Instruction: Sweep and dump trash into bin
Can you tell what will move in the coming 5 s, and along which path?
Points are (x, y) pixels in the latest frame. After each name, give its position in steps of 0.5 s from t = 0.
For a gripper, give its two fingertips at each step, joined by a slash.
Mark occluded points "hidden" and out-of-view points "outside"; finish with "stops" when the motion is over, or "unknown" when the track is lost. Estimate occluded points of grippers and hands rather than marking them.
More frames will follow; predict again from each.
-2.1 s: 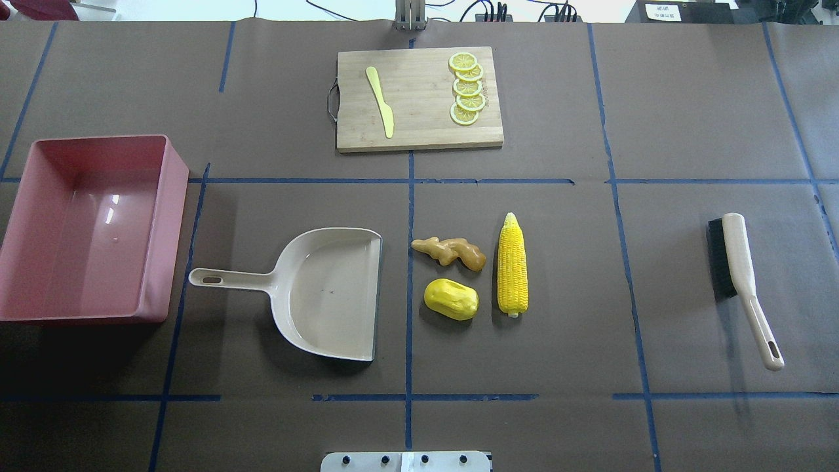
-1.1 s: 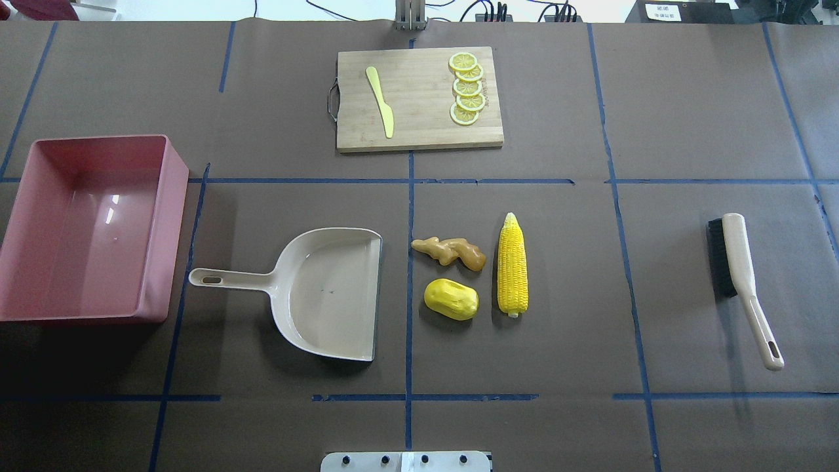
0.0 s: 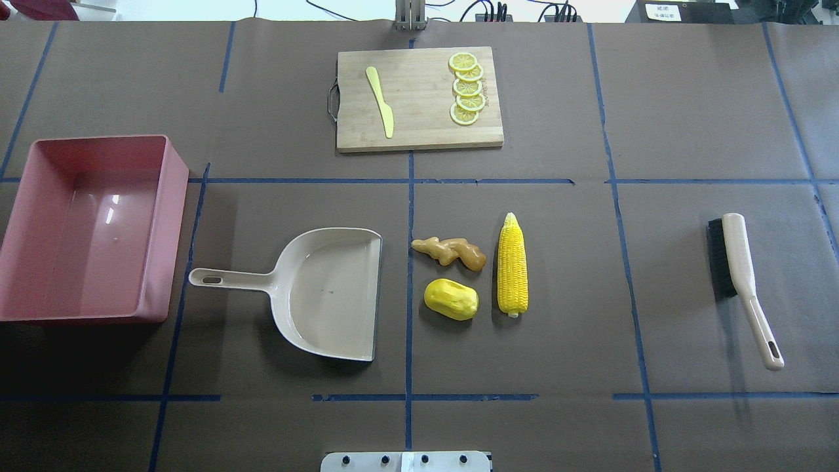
robot's left gripper: outside outside outside outside/(8, 159) (45, 142)/(70, 182) (109, 175)/(125, 221) (167, 206)/(177, 255) (210, 232)/(214, 285) (230, 241)/(231, 294) (232, 242)/(230, 294) (245, 263)/(239, 313)
robot's right gripper: outside outside outside outside outside outside outside (816, 193)/outside (807, 214)/outside (810, 228)/outside (809, 230)/outside

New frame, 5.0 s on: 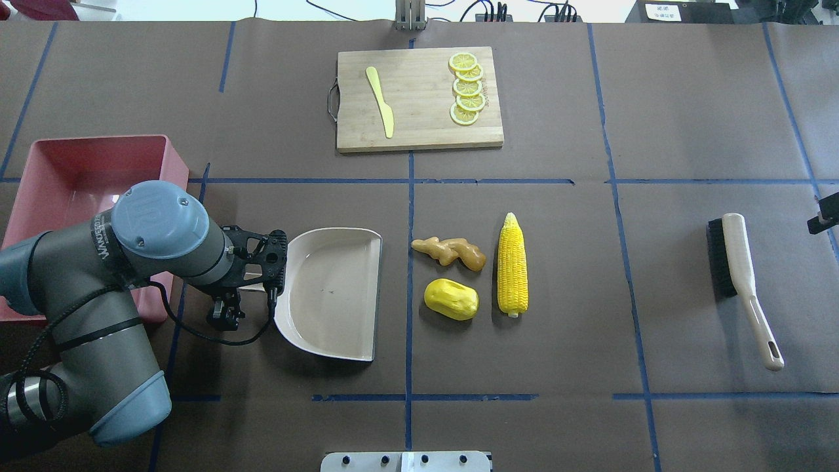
robot's left gripper: (245, 264)/(240, 314) (246, 267)/(240, 317) (242, 264)/(235, 312) (228, 273)/(226, 294) (227, 274)/(225, 291) (227, 273)/(225, 291) (227, 273)/(225, 290) (227, 273)/(226, 291) (229, 274)/(227, 291) (232, 274)/(230, 291) (238, 272)/(237, 289)
robot's right gripper: (809, 230)/outside (809, 230)/outside (809, 231)/outside (808, 245)/outside (814, 260)/outside (802, 278)/outside (746, 297)/(801, 305) (731, 314)/(785, 319) (725, 322)/(776, 326) (739, 328)/(758, 329) (735, 326)/(750, 327)

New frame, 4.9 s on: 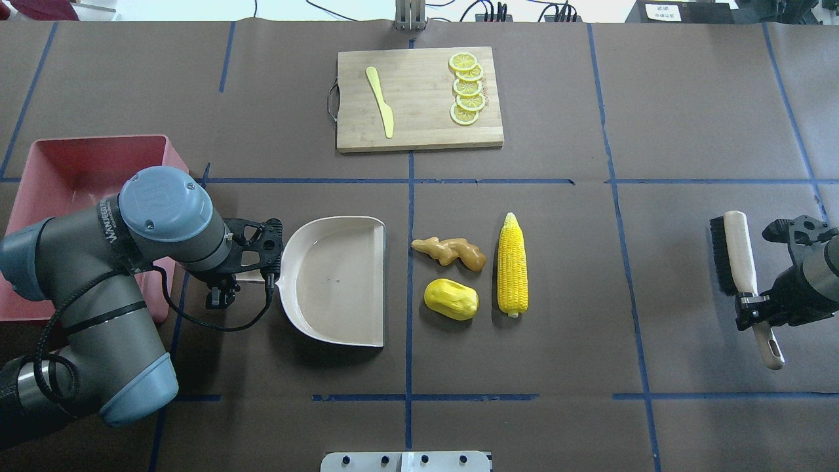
beige dustpan: (324, 278) (329, 277) (334, 270) (339, 274) (341, 275) (341, 277) (341, 277) (341, 277) (342, 277) (346, 278) (349, 279)
beige brush with black bristles: (741, 273) (716, 263) (680, 255) (633, 267) (597, 278) (560, 289) (519, 292) (485, 293) (454, 291) (428, 293) (405, 299)
ginger root: (450, 252) (450, 252) (450, 252) (450, 252) (450, 252) (450, 252) (444, 251) (426, 250) (405, 249) (371, 239) (346, 247)
yellow lemon-like toy: (451, 299) (451, 299) (451, 299) (451, 299) (451, 299) (451, 299) (447, 299) (425, 300) (395, 301) (369, 304) (354, 308)
yellow corn cob: (513, 267) (513, 267) (513, 267) (513, 267) (513, 267) (513, 267) (493, 269) (461, 271) (431, 273) (403, 276) (380, 280)
robot's left gripper: (236, 272)/(235, 290) (239, 271)/(237, 288) (243, 264)/(242, 281) (249, 267)/(248, 285) (251, 270)/(250, 288) (251, 271)/(250, 289) (251, 271)/(250, 289) (251, 271)/(250, 289) (252, 271)/(250, 288) (256, 273)/(255, 291) (257, 275)/(256, 292)
robot's right gripper: (738, 327)/(753, 328) (713, 316)/(727, 317) (678, 309)/(692, 310) (633, 320)/(648, 320) (600, 334)/(614, 332) (563, 346)/(578, 345) (521, 350)/(536, 348) (493, 354)/(507, 352) (461, 351)/(475, 349) (435, 353)/(449, 351) (413, 358)/(427, 356)

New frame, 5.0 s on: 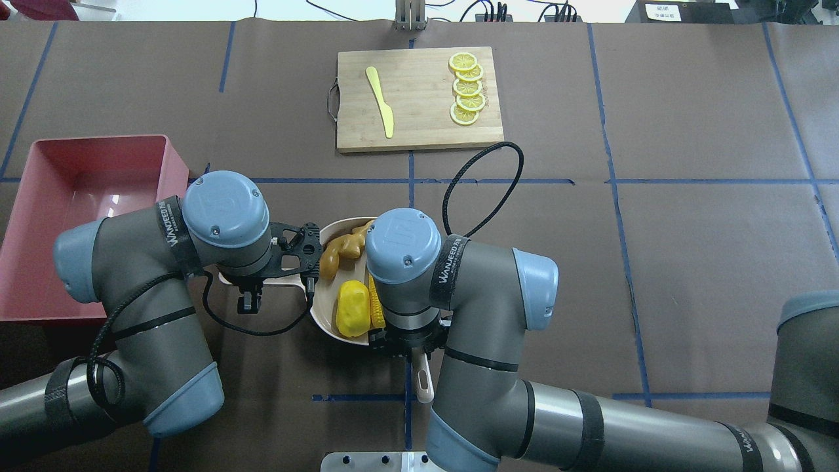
beige brush with black bristles: (404, 299) (397, 299) (399, 291) (410, 282) (434, 269) (466, 249) (504, 229) (513, 220) (516, 219) (519, 213) (522, 207)
yellow lemon-like toy: (353, 308) (348, 308) (352, 306) (355, 304) (356, 302) (360, 309) (361, 309) (354, 309) (348, 308) (345, 301) (343, 293)
robot's left gripper: (257, 275)/(256, 293) (259, 276)/(258, 293) (265, 275)/(265, 292) (271, 273)/(271, 290) (271, 273)/(270, 290) (277, 284)/(276, 300) (279, 283)/(277, 300) (273, 285)/(272, 301) stops
robot's right gripper: (412, 359)/(426, 356) (403, 360)/(418, 357) (404, 352)/(419, 349) (414, 344)/(429, 342) (434, 334)/(449, 332) (466, 316)/(482, 314) (502, 294)/(519, 292) (510, 285)/(526, 284) stops

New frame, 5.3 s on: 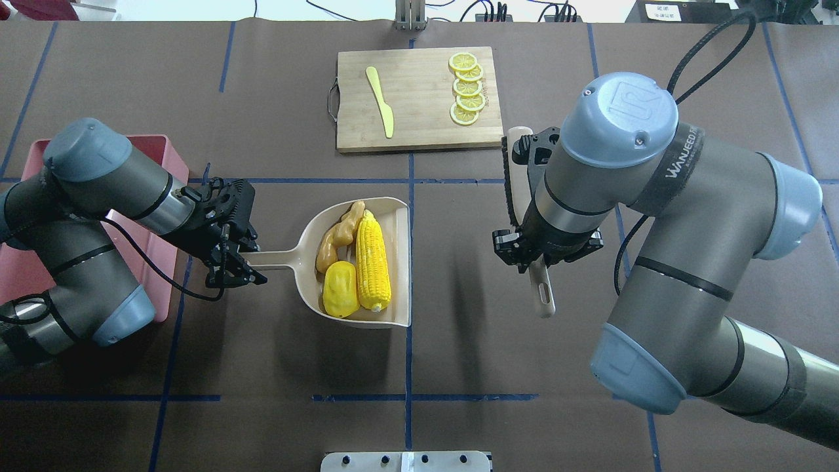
beige dustpan: (342, 261) (328, 216) (283, 209) (217, 227) (149, 210) (86, 184) (37, 167) (10, 159) (4, 157) stops
beige brush with black bristles: (524, 203) (529, 197) (531, 195) (532, 198) (533, 197) (541, 192) (592, 173) (659, 163) (710, 159) (728, 158) (745, 159)
ginger root: (338, 236) (316, 192) (269, 183) (205, 198) (140, 180) (81, 154) (26, 134) hidden hidden hidden (20, 147)
yellow lemon-like toy: (341, 288) (325, 245) (280, 241) (215, 263) (148, 250) (86, 224) (30, 206) hidden hidden hidden hidden
yellow corn cob: (372, 264) (356, 215) (314, 206) (254, 224) (188, 210) (128, 183) (67, 166) (34, 156) (53, 162) (111, 181) (141, 192)
robot's left gripper: (267, 267)/(264, 283) (250, 234)/(248, 250) (193, 239)/(193, 258) (113, 254)/(112, 274) (41, 233)/(39, 255) outside outside outside outside outside outside
robot's right gripper: (521, 270)/(537, 269) (525, 261)/(542, 261) (528, 262)/(545, 261) (528, 264)/(545, 263) (527, 265)/(544, 264) (535, 260)/(552, 259) (576, 242)/(593, 242) (667, 235)/(685, 233) (725, 231)/(742, 228) (741, 231)/(759, 228) (745, 229)/(763, 227)

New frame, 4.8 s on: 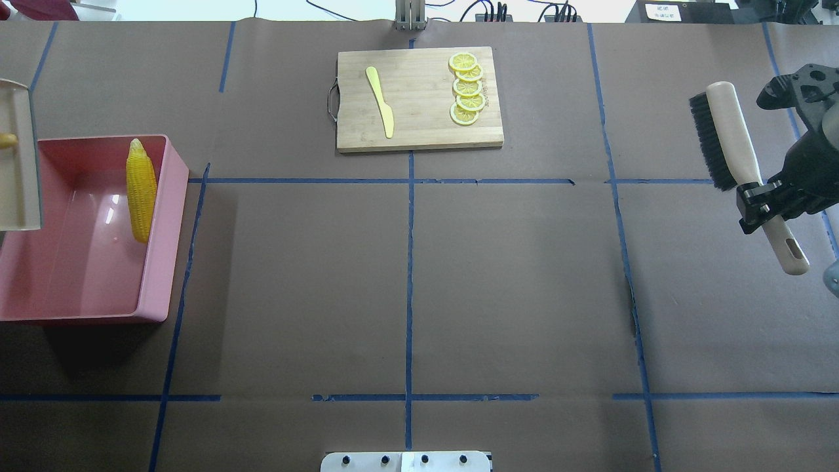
beige dustpan: (3, 156) (2, 161) (2, 166) (2, 170) (15, 171) (44, 160) (79, 128) (99, 125) (110, 128) (117, 133) (155, 167)
beige brush with black bristles: (738, 157) (753, 161) (768, 165) (786, 176) (802, 208) (791, 224) (758, 238) (742, 250) (743, 262) (739, 273) (737, 274)
ginger root: (3, 140) (38, 155) (73, 169) (101, 181) (101, 181) (101, 181) hidden hidden (101, 181) stops
robot's left gripper: outside outside outside outside outside outside outside outside outside outside (37, 182)/(36, 204)
robot's right gripper: (743, 230)/(761, 227) (747, 231)/(765, 228) (755, 229)/(773, 227) (802, 247)/(819, 244) (812, 275)/(828, 274) (798, 287)/(813, 287) (758, 296)/(773, 297) (733, 303)/(747, 305) (743, 318)/(757, 319) (739, 325)/(757, 326) (725, 319)/(771, 320)

